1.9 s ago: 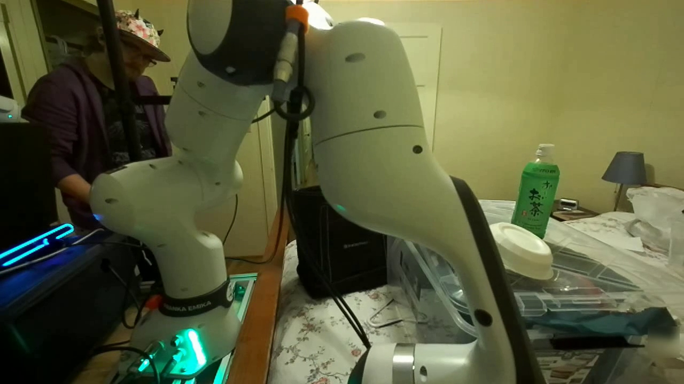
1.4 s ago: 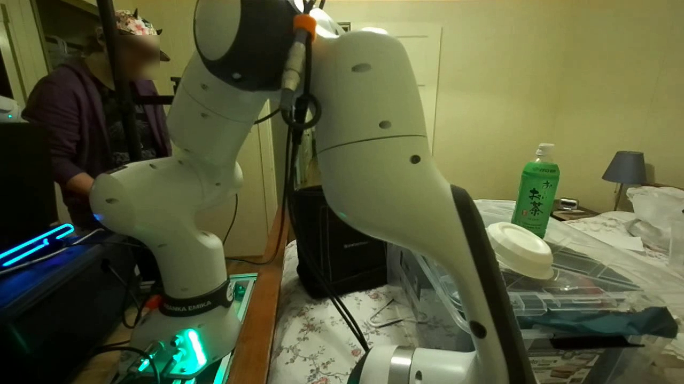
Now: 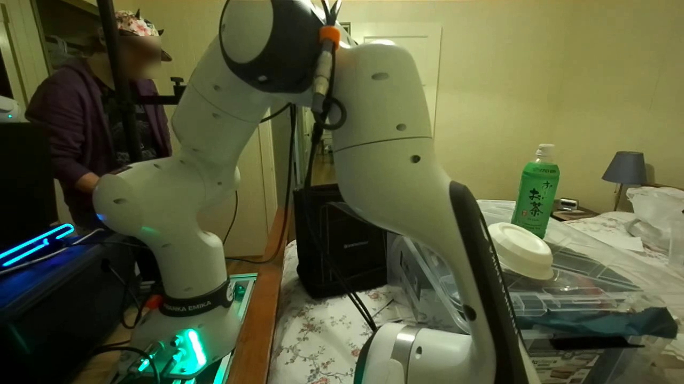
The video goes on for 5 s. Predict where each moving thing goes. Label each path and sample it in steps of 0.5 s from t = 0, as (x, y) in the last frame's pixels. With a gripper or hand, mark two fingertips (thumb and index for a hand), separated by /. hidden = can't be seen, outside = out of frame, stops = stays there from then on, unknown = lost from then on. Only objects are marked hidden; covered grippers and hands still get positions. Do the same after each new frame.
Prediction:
small white takeout container: hidden hidden hidden hidden hidden (500, 248) (472, 204) (444, 165) (429, 188) (421, 202) (420, 202)
hand on the left: outside outside outside (115, 126)/(122, 133) outside outside outside (204, 112)/(214, 119) (214, 113)/(227, 119) (205, 113)/(216, 121) outside
gripper: outside outside outside outside outside/(489, 372) (488, 254)/(485, 234) (463, 147)/(456, 134) (429, 175)/(426, 163) (408, 206)/(408, 196) (413, 201)/(416, 192) (412, 200)/(417, 191)

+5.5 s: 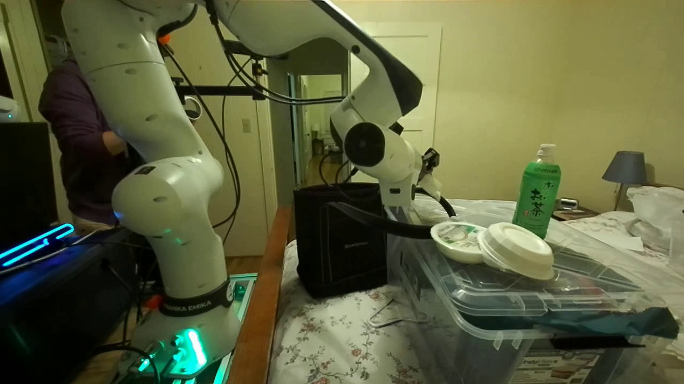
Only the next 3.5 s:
small white takeout container: (425, 183) (439, 170) (451, 180) (468, 198) (466, 209) (464, 214) stops
white domed lid: (516, 251) (516, 251) (516, 251) (526, 254) stops
hand on the left: outside (193, 121)/(204, 127) outside outside outside outside outside (176, 81)/(190, 85)
gripper: (420, 183)/(427, 176) (436, 168)/(443, 160) (445, 175)/(450, 166) (462, 199)/(467, 187) (451, 211)/(460, 182) (440, 195)/(446, 161) (431, 182)/(428, 152) (428, 179)/(418, 158)

